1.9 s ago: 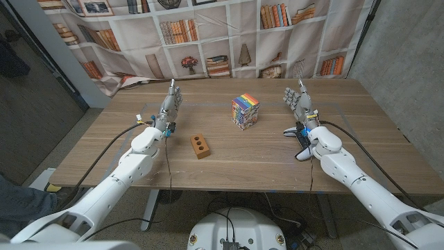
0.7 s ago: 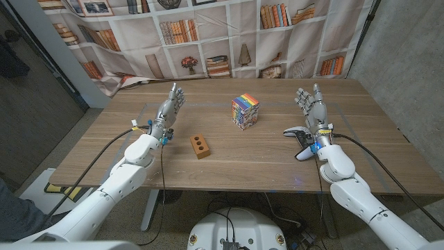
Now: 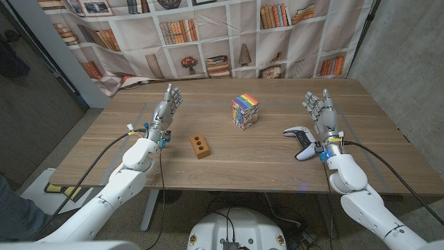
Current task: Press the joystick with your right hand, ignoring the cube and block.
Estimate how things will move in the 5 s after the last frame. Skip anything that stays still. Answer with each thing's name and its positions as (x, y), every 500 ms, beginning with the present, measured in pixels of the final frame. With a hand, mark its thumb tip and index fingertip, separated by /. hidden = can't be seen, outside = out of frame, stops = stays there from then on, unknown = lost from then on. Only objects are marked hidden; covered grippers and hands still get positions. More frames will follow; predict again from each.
right robot hand: (325, 90)/(308, 93) (331, 96)/(314, 98) (335, 102)/(320, 104) (337, 107)/(323, 109) (338, 112)/(324, 112) (341, 112)/(326, 110) (343, 114)/(330, 110) (339, 114)/(333, 110) (330, 121)/(334, 109) (328, 132)/(334, 109) (327, 130)/(331, 111)

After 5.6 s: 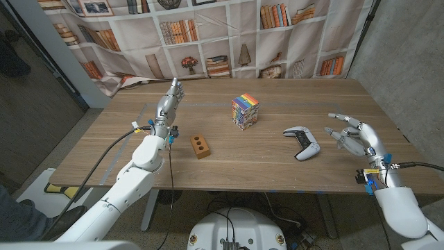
right robot hand: (325, 128)/(328, 115) (323, 130)/(324, 118) (321, 133)/(320, 122) (319, 136)/(316, 124) (317, 141)/(313, 126) (315, 145)/(311, 130) (310, 148)/(307, 133) (306, 151)/(305, 136) (304, 152)/(305, 138) stops

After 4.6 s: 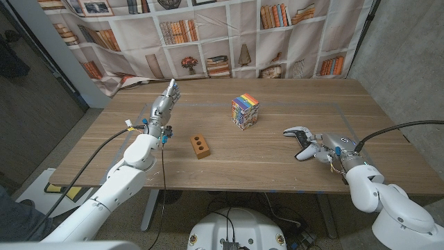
right robot hand: (304, 153)/(306, 139) (304, 153)/(307, 140) (303, 153)/(306, 140) (302, 153)/(305, 140) (302, 153)/(306, 140) (305, 151)/(307, 137) (307, 149)/(308, 134) (308, 147)/(308, 132) (308, 146)/(308, 130) (309, 143)/(307, 128) (309, 141)/(306, 125)

